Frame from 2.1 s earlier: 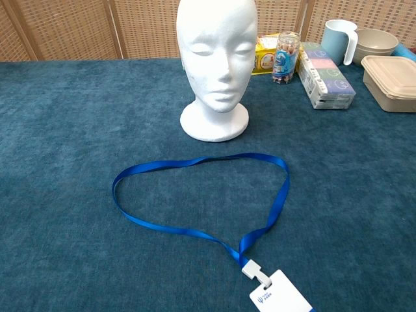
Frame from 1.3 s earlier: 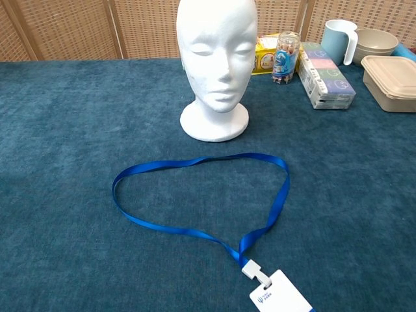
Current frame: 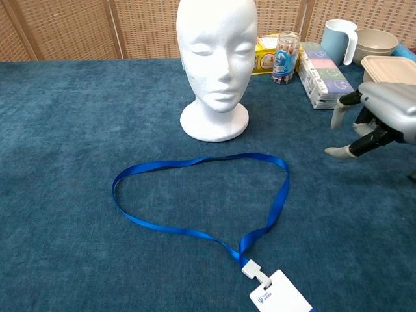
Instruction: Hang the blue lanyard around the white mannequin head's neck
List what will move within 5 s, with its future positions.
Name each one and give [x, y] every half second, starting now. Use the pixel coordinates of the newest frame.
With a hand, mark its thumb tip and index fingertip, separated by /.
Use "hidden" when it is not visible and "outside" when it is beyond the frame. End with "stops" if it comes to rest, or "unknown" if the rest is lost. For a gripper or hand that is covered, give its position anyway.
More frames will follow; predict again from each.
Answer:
left robot hand: outside outside outside outside outside outside outside outside outside [38, 133]/[21, 116] [96, 153]/[80, 142]
right robot hand: [326, 151]/[334, 127] [302, 166]/[311, 144] [287, 172]/[296, 151] [280, 171]/[291, 154] [278, 168]/[290, 155] [279, 167]/[290, 157] [287, 167]/[297, 162] [286, 164]/[295, 163] [281, 164]/[289, 163] [275, 163]/[284, 163] [275, 167]/[284, 167]

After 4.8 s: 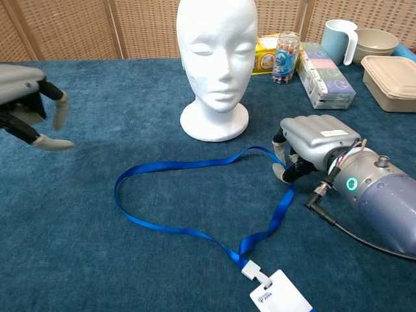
left robot hand: [72, 144]/[57, 128] [131, 166]/[116, 162] [137, 172]/[122, 170] [136, 174]/[121, 172] [135, 172]/[118, 170] [129, 171]/[114, 170] [132, 174]/[116, 172] [133, 174]/[115, 172] [134, 174]/[115, 172] [133, 172]/[113, 170] [132, 166]/[113, 166]
right robot hand: [274, 165]/[283, 165] [277, 170]/[285, 169] [279, 172]/[287, 171] [278, 174]/[286, 173] [278, 175]/[286, 174] [278, 177]/[286, 175] [279, 178]/[287, 176] [280, 178]/[288, 177] [281, 177]/[288, 176] [284, 176]/[291, 175] [286, 175]/[293, 174]

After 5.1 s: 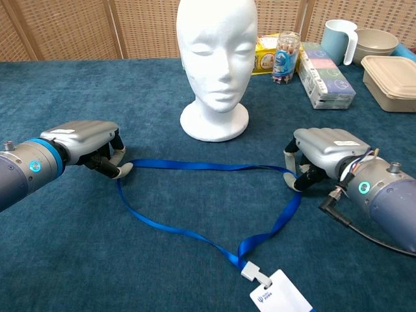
blue lanyard with ID badge: [227, 226] [226, 222] [219, 197] [215, 129] [226, 98] [221, 70] [225, 63] [230, 57] [235, 57] [230, 51] [228, 54]
left robot hand: [131, 164]/[112, 165] [128, 153]/[111, 155] [109, 109]/[89, 113] [83, 33]/[59, 35] outside outside outside outside outside outside outside
right robot hand: [286, 174]/[293, 174] [287, 172]/[294, 172] [293, 139]/[299, 137] [313, 62]/[318, 60] outside outside outside outside outside outside outside

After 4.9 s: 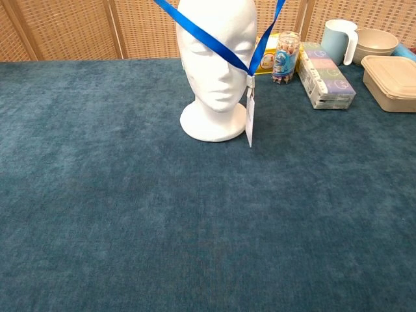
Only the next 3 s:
blue lanyard with ID badge: [228, 51] [229, 65] [256, 104] [254, 115] stops
left robot hand: outside outside [148, 16]/[138, 1] [120, 7]/[109, 0] [40, 29]/[32, 12] outside outside

